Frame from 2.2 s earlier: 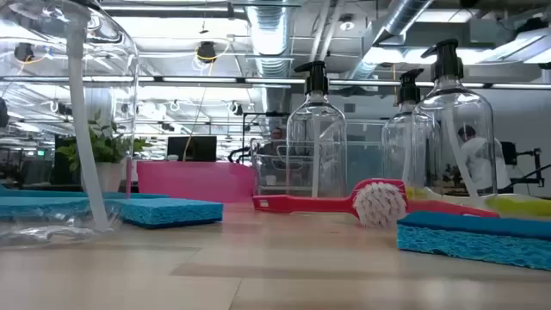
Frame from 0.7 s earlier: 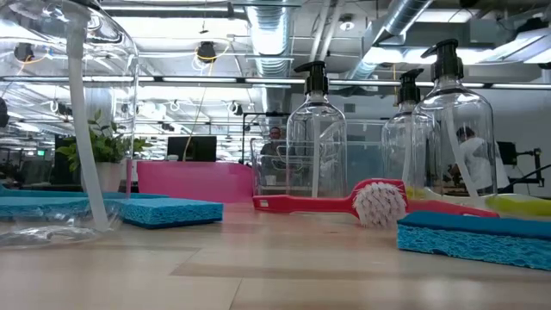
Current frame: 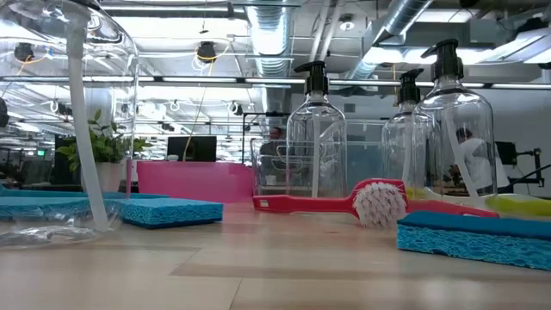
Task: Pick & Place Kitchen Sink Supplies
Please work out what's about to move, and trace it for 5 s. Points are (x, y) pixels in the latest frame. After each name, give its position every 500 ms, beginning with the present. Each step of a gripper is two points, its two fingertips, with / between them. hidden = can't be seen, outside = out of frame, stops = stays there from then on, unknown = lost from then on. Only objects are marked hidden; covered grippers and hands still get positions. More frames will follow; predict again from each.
left gripper: outside outside outside outside (134, 24)/(118, 8) (138, 34)/(119, 15) (133, 25)/(113, 8) (121, 25)/(95, 7) (116, 35)/(76, 14) (116, 43)/(63, 19) (116, 51)/(49, 25)
right gripper: outside outside outside outside (431, 20)/(443, 18) (426, 28)/(439, 25) (428, 29)/(442, 28) (417, 18)/(439, 33) (409, 10)/(436, 36) (406, 10)/(435, 35) (404, 10)/(433, 35)

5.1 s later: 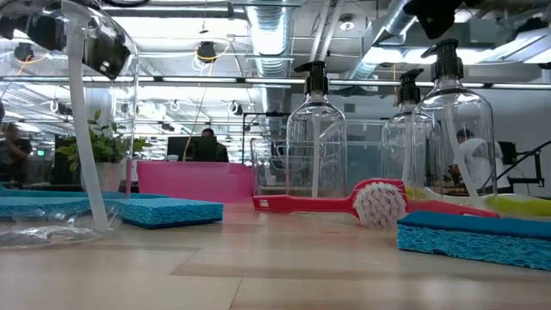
left gripper: (116, 52)/(47, 26) (114, 43)/(42, 17) (120, 40)/(41, 17) (123, 39)/(41, 16) (123, 37)/(41, 14) (121, 32)/(41, 11) (122, 34)/(41, 12) (123, 34)/(41, 12) (124, 33)/(41, 12) (126, 30)/(41, 10) (129, 26)/(41, 8)

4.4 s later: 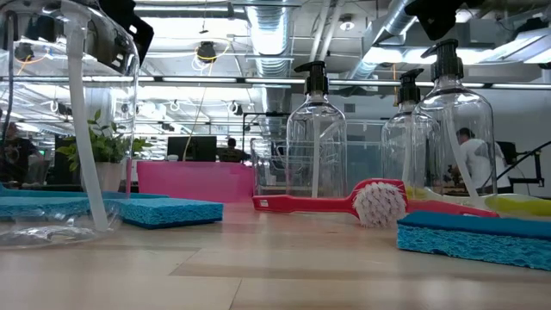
clear soap dispenser with black pump: (65, 112) (65, 112) (65, 112) (65, 112) (65, 112) (65, 112) (67, 111) (71, 103) (74, 95) (118, 35) (165, 37)
left gripper: (126, 31)/(41, 10) (129, 27)/(41, 8) (129, 22)/(42, 6) (125, 18)/(45, 5) (121, 14)/(47, 3) (103, 2)/(61, 0) (103, 2)/(65, 0) (106, 1)/(68, 0) (108, 0)/(71, 0) outside outside

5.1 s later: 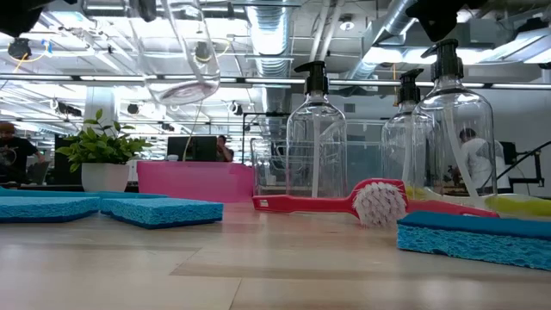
clear soap dispenser with black pump: (174, 40) (184, 56) (192, 74) (190, 97) (190, 114) (190, 129) (194, 139) (198, 145) (196, 148) stops
left gripper: outside outside (184, 23)/(199, 22) (185, 53)/(201, 52) (186, 75)/(202, 75) (187, 91)/(202, 91) (189, 102)/(205, 101) (194, 108)/(210, 107) (193, 112)/(209, 111) stops

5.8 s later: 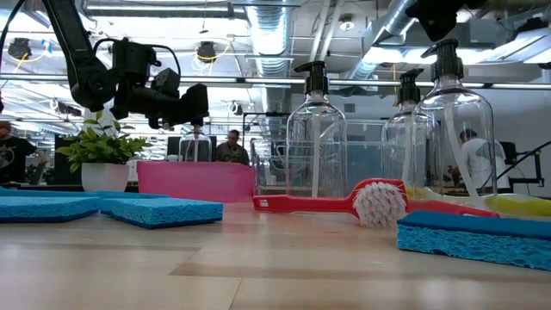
left gripper: (193, 115)/(209, 114) (193, 115)/(209, 114) (194, 122)/(210, 122) (195, 123)/(211, 122) (195, 123)/(212, 122) (190, 124)/(215, 123) (185, 126)/(218, 124) (184, 120)/(216, 118) (183, 113)/(214, 111) (193, 86)/(217, 79) (213, 45)/(223, 32)

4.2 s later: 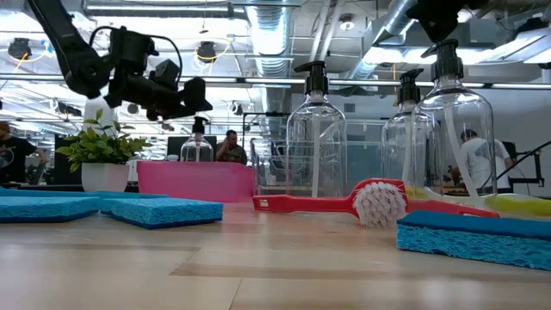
left gripper: (182, 110)/(213, 108) (200, 70)/(220, 60) (224, 29)/(224, 16) (245, 32)/(238, 9) (273, 59)/(272, 29) (292, 72)/(297, 44) (300, 78)/(309, 53) (308, 84)/(321, 61) (318, 88)/(337, 67) (322, 85)/(339, 64) (325, 80)/(337, 65)

